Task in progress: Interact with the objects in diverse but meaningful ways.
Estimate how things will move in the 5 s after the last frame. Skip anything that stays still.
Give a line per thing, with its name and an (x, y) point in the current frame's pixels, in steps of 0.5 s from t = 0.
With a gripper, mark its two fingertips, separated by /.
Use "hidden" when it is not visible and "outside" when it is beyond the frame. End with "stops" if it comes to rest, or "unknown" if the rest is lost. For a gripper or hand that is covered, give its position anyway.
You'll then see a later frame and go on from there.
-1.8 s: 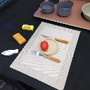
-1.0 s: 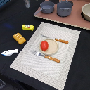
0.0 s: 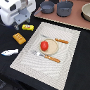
golden toy bread loaf: (19, 39) (19, 39) (19, 39) (19, 39) (19, 39) (19, 38) (20, 34) (24, 31) (29, 29) (34, 33) (37, 39)
gripper: (17, 27)/(27, 21) (15, 33)/(25, 27) (15, 38)/(24, 32) (15, 40)/(24, 34) (16, 39)/(23, 35) (16, 39)/(22, 36) (17, 34)/(23, 31) (20, 30)/(27, 26) (25, 28)/(33, 24) (31, 30)/(38, 25) (34, 37)/(41, 32)

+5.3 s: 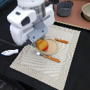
golden toy bread loaf: (40, 43) (39, 55) (41, 66) (43, 66) stops
gripper: (35, 43)/(41, 38) (35, 54)/(42, 49) (37, 66)/(44, 61) (40, 67)/(47, 60) (41, 66)/(52, 56) (48, 55)/(60, 45) (48, 47)/(61, 40) (43, 46)/(56, 40) (44, 43)/(56, 38) (42, 46)/(54, 40) (40, 46)/(52, 41)

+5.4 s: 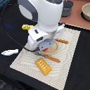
red toy tomato: (44, 46) (44, 46) (45, 46) (46, 45) (50, 42) (54, 39) (62, 28) (65, 24) (62, 28) (60, 30) (60, 30)
gripper: (40, 47)/(51, 42) (39, 48)/(50, 43) (40, 48)/(50, 43) (41, 47)/(49, 43) (42, 47)/(49, 43) (50, 40)/(58, 36) (57, 29)/(65, 24) (61, 25)/(67, 20) (59, 30)/(64, 25) (58, 31)/(62, 27) (57, 31)/(63, 25)

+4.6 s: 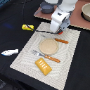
gripper: (58, 31)/(62, 26) (57, 31)/(63, 25) (56, 25)/(63, 19) (49, 23)/(57, 17) (42, 26)/(51, 20) (38, 27)/(46, 22) (34, 27)/(42, 22) (29, 27)/(38, 22) (27, 26)/(34, 21) (28, 27)/(33, 21) (28, 29)/(31, 22)

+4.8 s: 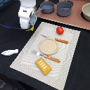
yellow toy butter block: (28, 28) (28, 28) (28, 27) (29, 24) (30, 20) (32, 16) (36, 14) (37, 19) (35, 28) (32, 39) (28, 52)
gripper: (28, 28)/(32, 22) (28, 29)/(30, 23) (28, 29)/(30, 23) (30, 26)/(30, 24) (29, 18)/(30, 16) (33, 15)/(34, 13) (38, 13)/(39, 10) (38, 18)/(39, 15) (35, 29)/(37, 26) (31, 40)/(33, 37) (26, 53)/(29, 48)

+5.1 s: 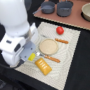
yellow toy butter block: (27, 54) (24, 63) (25, 64) stops
gripper: (26, 55)/(29, 51) (23, 64)/(27, 60) (23, 66)/(30, 57) (20, 65)/(29, 53) (13, 54)/(23, 44) (11, 49)/(17, 38) (13, 52)/(12, 40) (14, 55)/(11, 45) (12, 56)/(8, 46) (11, 56)/(8, 46) (11, 56)/(8, 47)

